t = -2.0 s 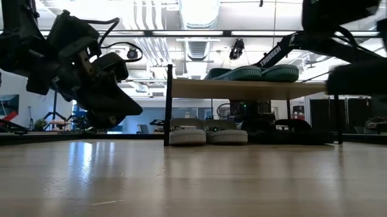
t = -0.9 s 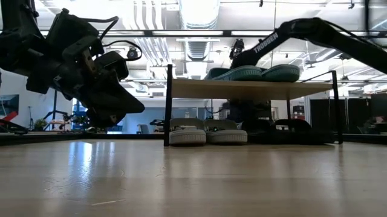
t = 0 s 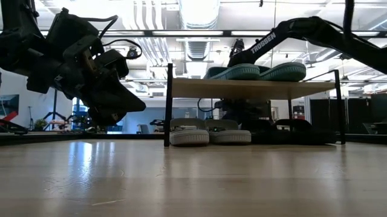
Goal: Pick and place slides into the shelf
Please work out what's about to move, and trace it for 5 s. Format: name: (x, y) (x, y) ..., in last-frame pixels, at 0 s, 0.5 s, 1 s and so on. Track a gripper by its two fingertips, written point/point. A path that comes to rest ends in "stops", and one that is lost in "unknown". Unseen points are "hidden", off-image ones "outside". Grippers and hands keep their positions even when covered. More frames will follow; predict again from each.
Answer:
black slide: (304, 133) (308, 132) (312, 132) stops
robot's left gripper: (149, 101)/(149, 101) (148, 101)/(148, 101) (149, 100)/(149, 100) (149, 100)/(149, 100) (150, 78)/(150, 78) (153, 47)/(153, 47) (151, 57)/(151, 57) (148, 62)/(148, 62) (138, 62)/(138, 62) (140, 66)/(140, 66) (140, 67)/(140, 67)
robot's right gripper: (237, 131)/(238, 131) (247, 128)/(248, 128) (253, 122)/(254, 121) (251, 122)/(252, 122) (250, 112)/(251, 111) (224, 65)/(225, 66) (272, 9)/(274, 11) (364, 34)/(368, 34) (322, 81)/(325, 83) (354, 101)/(358, 102) (344, 124)/(348, 125)

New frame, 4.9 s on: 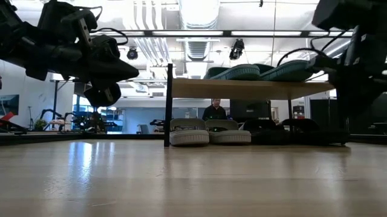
black slide: (312, 132) (311, 132) (307, 132) stops
robot's left gripper: (140, 67)/(140, 67) (139, 68)/(139, 68) (138, 75)/(138, 75) (138, 75)/(138, 75) (140, 71)/(140, 71) (148, 62)/(148, 62) (147, 64)/(147, 64) stops
robot's right gripper: (347, 119)/(351, 120) (345, 140)/(348, 140) (326, 136)/(329, 136) (324, 117)/(327, 117) (290, 16)/(292, 17) (316, 71)/(319, 71) (303, 82)/(305, 82) (274, 85)/(276, 85) (275, 94)/(277, 94) (284, 94)/(286, 94) (289, 92)/(291, 92)

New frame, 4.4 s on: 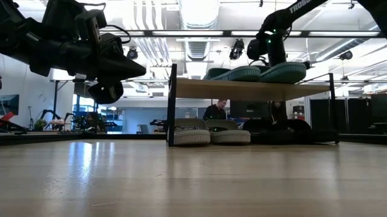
robot's left gripper: (147, 65)/(147, 65) (147, 65)/(147, 65) (147, 66)/(147, 66) (147, 65)/(147, 65) (149, 48)/(149, 48) (151, 45)/(151, 45) (156, 38)/(156, 38) (133, 11)/(133, 11) (105, 24)/(105, 24) (102, 49)/(102, 49) (100, 42)/(100, 42)
robot's right gripper: (282, 94)/(284, 94) (288, 93)/(290, 92) (288, 91)/(289, 90) (285, 65)/(286, 65) outside outside outside (314, 28)/(312, 30) (309, 45)/(308, 47) (311, 52)/(310, 54) (310, 59)/(308, 61)

